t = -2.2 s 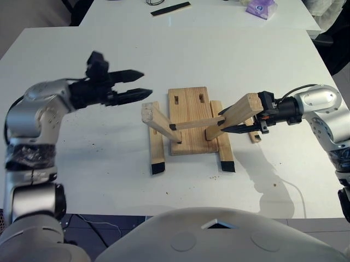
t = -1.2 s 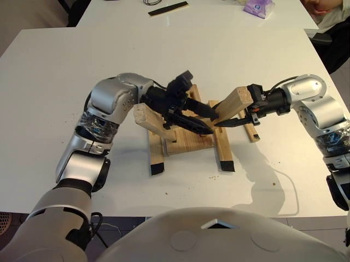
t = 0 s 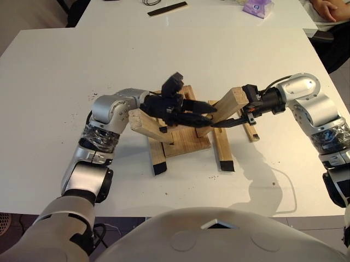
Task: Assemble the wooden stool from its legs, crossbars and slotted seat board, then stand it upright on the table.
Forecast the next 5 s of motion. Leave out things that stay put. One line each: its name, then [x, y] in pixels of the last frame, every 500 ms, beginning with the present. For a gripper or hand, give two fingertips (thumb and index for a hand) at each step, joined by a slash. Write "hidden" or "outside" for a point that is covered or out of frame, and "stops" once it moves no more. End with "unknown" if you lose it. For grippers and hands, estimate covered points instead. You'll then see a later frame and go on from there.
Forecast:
half-assembled wooden stool: [185, 118] [191, 116] [193, 115] [194, 113] [190, 113] [182, 117] [182, 122] stops
wooden leg with black tip: [155, 138] [158, 136] [158, 136] [158, 136] [157, 137] [152, 138] [146, 135] [145, 133] [142, 132] [146, 121] [137, 108]
wooden leg with black tip: [222, 135] [224, 136] [224, 136] [224, 136] [223, 136] [222, 136] [223, 137] [236, 135] [258, 137] stops
short wooden crossbar: [249, 125] [252, 126] [252, 126] [252, 126] [251, 126] [250, 125] [252, 125] [257, 125] [270, 129] [276, 133] [275, 133]
left gripper: [218, 110]/[213, 123] [123, 95]/[129, 114] [157, 114]/[163, 130] [172, 117]/[179, 133] [170, 121]/[177, 138] [156, 127]/[169, 154] [150, 125]/[164, 153] [144, 122]/[156, 147] [134, 118]/[148, 142] [133, 105]/[151, 125] [123, 93]/[144, 112]
right gripper: [209, 109]/[211, 126] [214, 112]/[216, 128] [214, 110]/[217, 126] [215, 107]/[217, 123] [211, 107]/[214, 123] [203, 114]/[206, 131] [209, 122]/[213, 141] [228, 127]/[228, 145] [251, 130]/[251, 147] [245, 131]/[244, 147] [240, 131]/[238, 148]
hand on the left: [337, 8]/[336, 21] [347, 11]/[345, 25] [345, 12]/[343, 25] [344, 12]/[342, 26] [338, 12]/[337, 25] [329, 12]/[328, 24] outside outside outside outside outside

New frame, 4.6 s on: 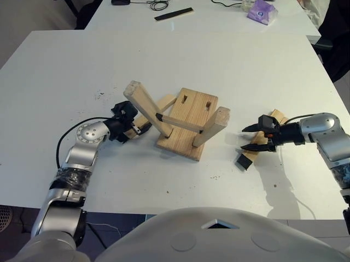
half-assembled wooden stool: [182, 122] [182, 122] [182, 122] [196, 124] [207, 122] [209, 115] [211, 111] [213, 110] [218, 108] [208, 96] [205, 101]
wooden leg with black tip: [147, 118] [135, 106] [136, 115] [137, 118] [136, 118] [136, 118] [132, 117] stops
left gripper: [133, 102]/[153, 121] [120, 91]/[142, 109] [123, 95]/[148, 114] [137, 102]/[161, 124] [146, 106]/[168, 129] [146, 107]/[169, 129] [148, 100]/[173, 117] [172, 113]/[191, 136] [175, 118]/[196, 138] [160, 97]/[182, 115] [161, 90]/[180, 109]
right gripper: [242, 130]/[241, 147] [239, 132]/[237, 148] [239, 130]/[238, 147] [239, 126]/[238, 143] [234, 112]/[233, 129] [226, 92]/[225, 109] [221, 81]/[220, 99] [227, 75]/[223, 91] [234, 75]/[232, 90] [240, 86]/[241, 103] [227, 107]/[233, 123]

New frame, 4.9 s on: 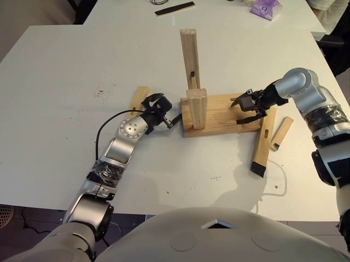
half-assembled wooden stool: [208, 102] [193, 100] [187, 100] [189, 101] [191, 103] [193, 97] stops
wooden leg with black tip: [131, 117] [131, 118] [131, 118] [131, 117] [131, 117] [130, 118] [130, 118] [126, 117] [122, 117] stops
left gripper: [164, 94]/[183, 113] [150, 74]/[171, 95] [144, 82]/[165, 103] [143, 108]/[165, 128] [169, 110]/[184, 134] [157, 92]/[172, 115] [142, 90]/[154, 112] [127, 97]/[144, 118] [113, 105]/[135, 124] [114, 105]/[136, 126] [115, 107]/[137, 127]
right gripper: [230, 106]/[236, 122] [214, 111]/[218, 128] [213, 108]/[215, 125] [224, 100]/[222, 117] [232, 102]/[232, 119] [212, 113]/[212, 131] [240, 102]/[237, 123] [250, 116]/[248, 128] [261, 130]/[260, 133] [271, 110]/[270, 112] [269, 139]/[267, 142]

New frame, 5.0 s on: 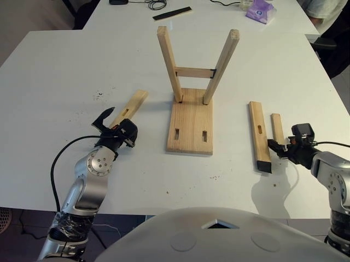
wooden leg with black tip: [122, 117] [122, 117] [122, 116] hidden hidden hidden [121, 117] [121, 117] [129, 119] [133, 120] [133, 120]
short wooden crossbar: [278, 132] [275, 131] [276, 69] [235, 78] [209, 103] [201, 108] [188, 111] [96, 104] [97, 123] [111, 126] [118, 104]
left gripper: [115, 107]/[137, 127] [123, 111]/[146, 129] [128, 98]/[155, 112] [184, 74]/[203, 101] [211, 86]/[223, 113] [211, 93]/[219, 112] [196, 98]/[200, 110] [99, 94]/[107, 102] [102, 115]/[108, 122] [117, 118]/[122, 126] [125, 97]/[128, 106]
right gripper: [269, 139]/[267, 142] [272, 135]/[269, 138] [277, 75]/[272, 77] [242, 84]/[242, 96] [219, 104]/[220, 119] [213, 107]/[213, 125] [211, 112]/[212, 129] [216, 116]/[214, 130] [218, 118]/[215, 132] [218, 119]/[216, 133] [216, 121]/[214, 135]

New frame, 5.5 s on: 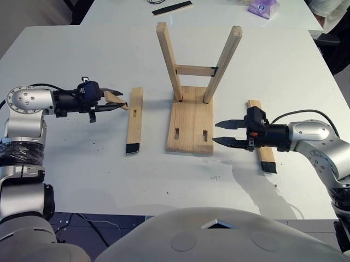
wooden leg with black tip: [135, 120] [135, 120] [137, 136] [140, 136] [143, 140] [145, 142] [145, 142] [147, 141] [146, 141] [142, 138] [137, 138]
short wooden crossbar: [116, 101] [124, 104] [124, 120] [132, 120] [137, 127] [137, 131] [135, 129] [136, 128] [138, 125] [136, 122] [131, 120]
left gripper: [123, 94]/[127, 104] [131, 97]/[133, 106] [132, 114]/[134, 122] [141, 113]/[143, 122] [145, 123]/[149, 133] [144, 112]/[151, 125] [141, 84]/[153, 99] [142, 81]/[156, 93] [161, 130]/[172, 144] [147, 158]/[156, 174] [115, 122]/[128, 136]
right gripper: [215, 125]/[212, 139] [214, 126]/[212, 140] [214, 127]/[212, 141] [214, 129]/[212, 143] [214, 130]/[212, 144] [214, 130]/[212, 145] [213, 130]/[212, 145] [212, 132]/[211, 146] [213, 130]/[211, 144] [215, 132]/[211, 145] [217, 133]/[212, 146]

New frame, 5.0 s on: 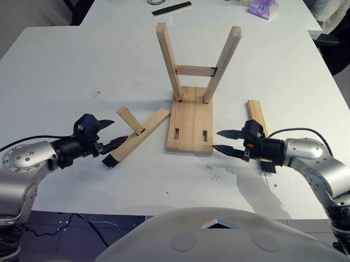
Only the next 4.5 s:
wooden leg with black tip: [137, 138] [137, 138] [137, 136] [121, 70] [209, 59] [225, 71] [222, 88] [223, 105] [231, 112] [230, 114]
short wooden crossbar: [131, 120] [131, 120] [133, 120] [73, 58] [117, 45] [135, 66] [151, 90] [185, 108] [193, 114] [191, 117]
left gripper: [115, 122]/[128, 136] [122, 134]/[135, 146] [131, 134]/[142, 142] [108, 84]/[123, 90] [163, 89]/[177, 111] [178, 100]/[191, 121] [175, 112]/[187, 129] [153, 134]/[163, 150] [153, 133]/[164, 149] [155, 133]/[167, 148]
right gripper: [217, 133]/[212, 146] [216, 134]/[212, 146] [216, 133]/[212, 146] [215, 106]/[212, 121] [205, 91]/[199, 116] [194, 87]/[194, 112] [192, 92]/[195, 114] [211, 104]/[209, 119] [217, 108]/[217, 125] [215, 111]/[215, 128]

